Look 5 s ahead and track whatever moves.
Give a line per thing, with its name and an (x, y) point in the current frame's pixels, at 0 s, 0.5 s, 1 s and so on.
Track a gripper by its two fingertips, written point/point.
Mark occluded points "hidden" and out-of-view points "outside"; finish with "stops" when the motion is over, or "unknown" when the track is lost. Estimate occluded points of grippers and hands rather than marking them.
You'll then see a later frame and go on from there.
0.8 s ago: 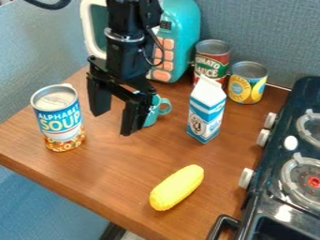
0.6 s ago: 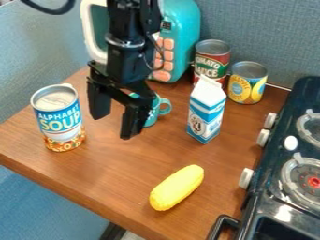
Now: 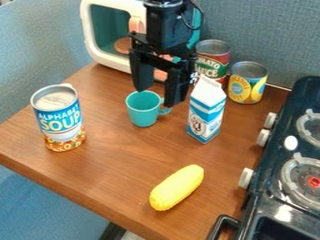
blue and white milk carton: (206, 110) (206, 110) (206, 110) (206, 110) (206, 110) (206, 110) (205, 109) (204, 109) (183, 86) (142, 57) (107, 40)
black robot gripper: (145, 88)/(173, 104) (174, 79)/(203, 97) (194, 73)/(223, 92) (199, 73)/(228, 90) (197, 72)/(226, 89) (194, 72)/(222, 89) (192, 77)/(220, 92) (191, 82)/(217, 94) (169, 60)/(195, 70) (124, 32)/(151, 38) (89, 16)/(115, 21)

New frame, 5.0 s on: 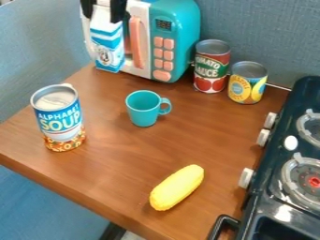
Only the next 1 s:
blue and white milk carton: (107, 40) (96, 57) (94, 71)
black robot gripper: (89, 16)/(115, 21) (82, 36)/(107, 42) (78, 56)/(105, 62)

